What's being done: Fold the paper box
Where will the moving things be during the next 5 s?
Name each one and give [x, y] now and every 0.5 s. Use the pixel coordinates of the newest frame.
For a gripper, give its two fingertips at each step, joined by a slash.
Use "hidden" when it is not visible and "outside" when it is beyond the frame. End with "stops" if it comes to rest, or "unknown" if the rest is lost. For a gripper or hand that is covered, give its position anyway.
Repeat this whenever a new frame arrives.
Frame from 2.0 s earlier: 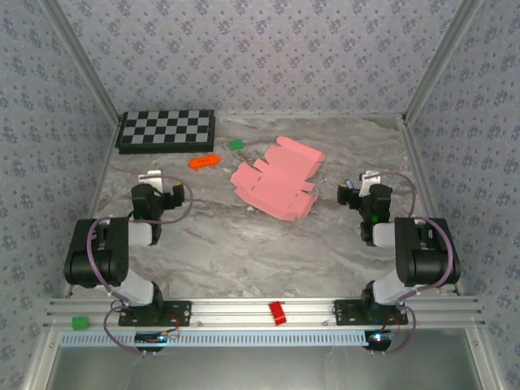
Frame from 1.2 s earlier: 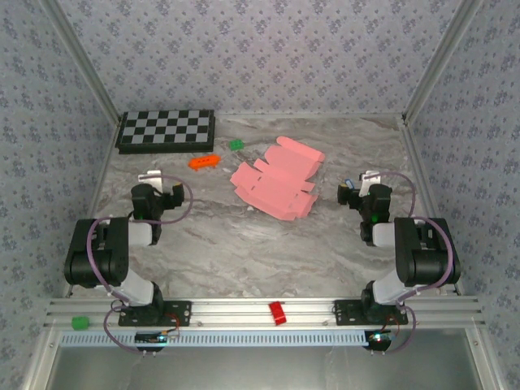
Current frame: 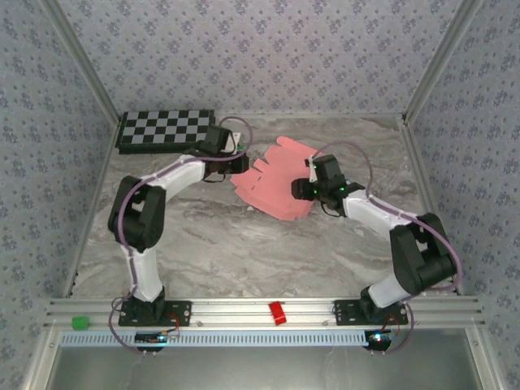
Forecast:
pink paper box: [278, 180] [278, 180] [278, 185] [273, 196] [272, 201] [272, 201] [270, 201] [262, 206] [261, 209] [256, 209] [255, 209]
robot's left gripper: [245, 164]/[246, 164] [252, 177]/[252, 177] [251, 193]/[251, 193] [256, 218]/[256, 218] [261, 195]/[262, 195] [256, 168]/[256, 168] [252, 175]/[252, 175] [231, 207]/[231, 207] [229, 231]/[229, 231] [232, 238]/[232, 238] [229, 211]/[229, 211]
robot's right gripper: [296, 187]/[311, 186] [293, 202]/[294, 202] [296, 206]/[297, 206] [301, 208]/[303, 208] [299, 201]/[300, 201] [290, 214]/[290, 214] [289, 215]/[289, 215] [288, 205]/[288, 205] [282, 192]/[282, 192] [269, 188]/[270, 187] [277, 197]/[277, 197]

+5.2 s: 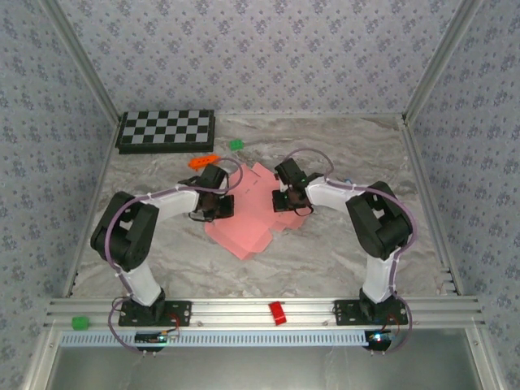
robot's left gripper: [230, 213]/[230, 213] [231, 225]/[231, 225] [224, 185]/[235, 183] [225, 172]/[237, 171] [230, 172]/[240, 171] [234, 171]/[243, 171] [242, 173]/[251, 173] [240, 173]/[250, 173] [213, 181]/[228, 179] [215, 208]/[228, 204] [221, 203]/[232, 200]
robot's right gripper: [280, 205]/[280, 205] [272, 196]/[272, 196] stops

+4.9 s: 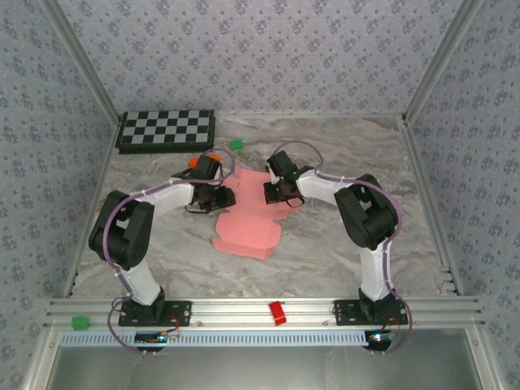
robot's left gripper: [221, 205]/[231, 202] [227, 204]/[237, 202] [233, 207]/[243, 207] [228, 200]/[239, 200] [247, 209]/[247, 209] [248, 217]/[248, 217] [247, 217]/[247, 217] [247, 217]/[247, 217] [247, 217]/[247, 217] [247, 217]/[247, 217] [238, 216]/[246, 217]
robot's right gripper: [272, 196]/[272, 196] [272, 196]/[272, 196] [272, 196]/[272, 196] [272, 196]/[272, 196] [277, 202]/[277, 201] [282, 206]/[283, 206] [276, 174]/[286, 172] [278, 180]/[288, 177] [277, 183]/[284, 181] [279, 183]/[281, 182] [279, 181]/[279, 181]

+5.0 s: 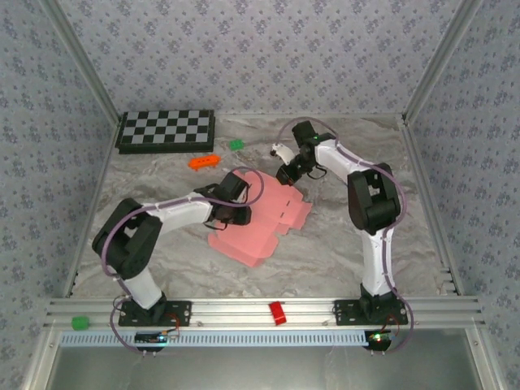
pink paper box: [258, 216] [262, 205] [266, 204] [266, 204] [265, 205] [265, 205] [265, 203] [266, 200] stops
robot's left gripper: [239, 216]/[246, 217] [221, 223]/[227, 222] [229, 224]/[232, 223] [230, 223]/[232, 223] [230, 223]/[233, 223] [233, 222]/[235, 221] [236, 221]/[238, 220] [230, 206]/[238, 205] [201, 184]/[211, 181] [207, 175]/[223, 173] [217, 179]/[232, 178]
robot's right gripper: [279, 181]/[279, 181] [281, 168]/[281, 168] [281, 170]/[281, 169] [278, 176]/[278, 176] [276, 180]/[276, 180] [273, 186]/[273, 185] [273, 185]/[273, 184] [278, 176]/[278, 176] stops

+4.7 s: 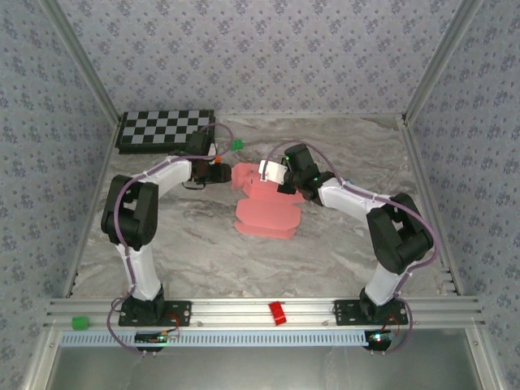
pink paper box: [268, 199] [268, 200] [268, 200] [267, 200] [266, 201] [267, 203] [267, 204] [267, 204] [267, 207] stops
robot's left gripper: [211, 178]/[226, 177] [221, 181]/[235, 181] [228, 181]/[239, 181] [211, 171]/[221, 170] [219, 167]/[227, 165] [228, 174]/[235, 173] [230, 181]/[236, 180] [232, 180]/[238, 180] [236, 183]/[242, 183] [237, 182]/[243, 183] [228, 184]/[236, 186]

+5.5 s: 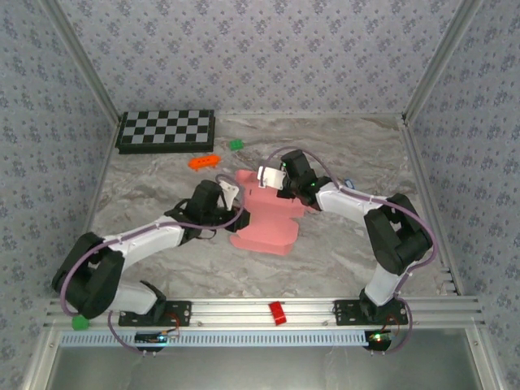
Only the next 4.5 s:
pink paper box: [266, 211] [269, 207] [270, 205] [269, 205] [268, 205] [268, 206] [268, 206] [268, 205] [271, 204] [272, 196]
robot's left gripper: [246, 215]/[250, 216] [247, 229]/[248, 230] [245, 230]/[245, 230] [244, 230]/[245, 231] [242, 231]/[242, 231] [241, 232]/[242, 232] [241, 232]/[242, 232] [241, 232]/[242, 232] [240, 231]/[242, 232] [219, 203]/[228, 203]
robot's right gripper: [278, 177]/[278, 177] [279, 173]/[279, 172] [277, 171]/[279, 165] [277, 168]/[282, 153] [278, 170]/[284, 157] [280, 172]/[287, 162] [281, 173]/[285, 167] [282, 174]/[285, 170] [284, 172]/[284, 171] [283, 158]/[283, 158]

